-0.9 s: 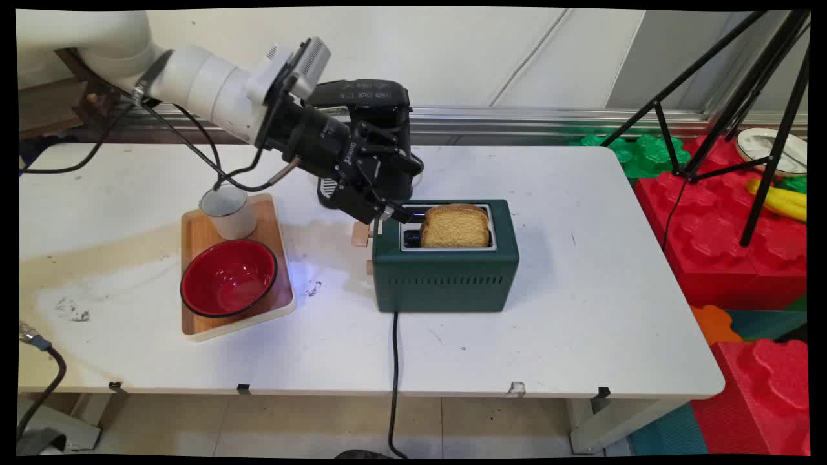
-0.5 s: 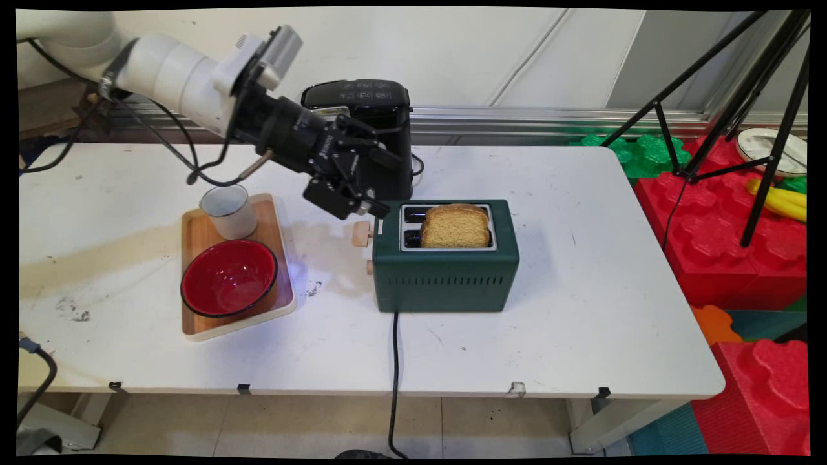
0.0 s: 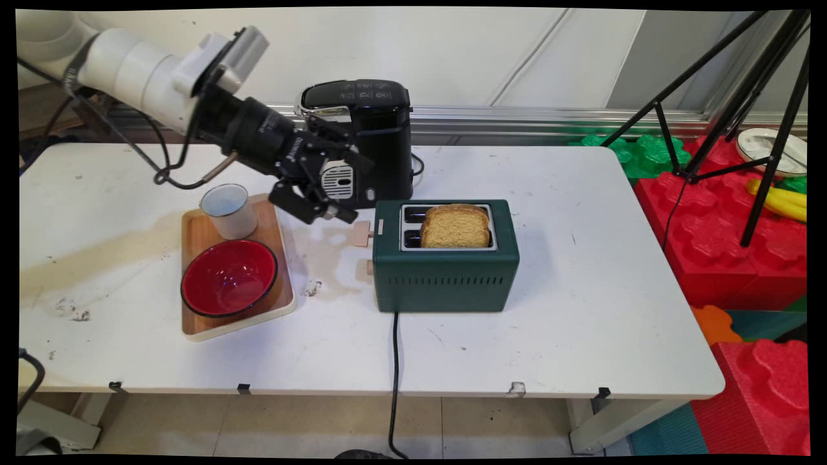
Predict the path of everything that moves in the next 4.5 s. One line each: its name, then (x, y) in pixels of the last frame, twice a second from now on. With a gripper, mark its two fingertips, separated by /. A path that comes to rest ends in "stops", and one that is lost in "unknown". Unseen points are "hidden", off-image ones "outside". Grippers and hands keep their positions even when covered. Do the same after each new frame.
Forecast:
black two-finger gripper: (354, 217)/(370, 165) (330, 224)/(347, 174) (323, 229)/(339, 180) (338, 217)/(344, 194) (346, 216)/(349, 211) (353, 223)/(356, 217) (360, 228)/(363, 223) (366, 232)/(368, 226) (366, 237)/(369, 232) (363, 244)/(366, 239)

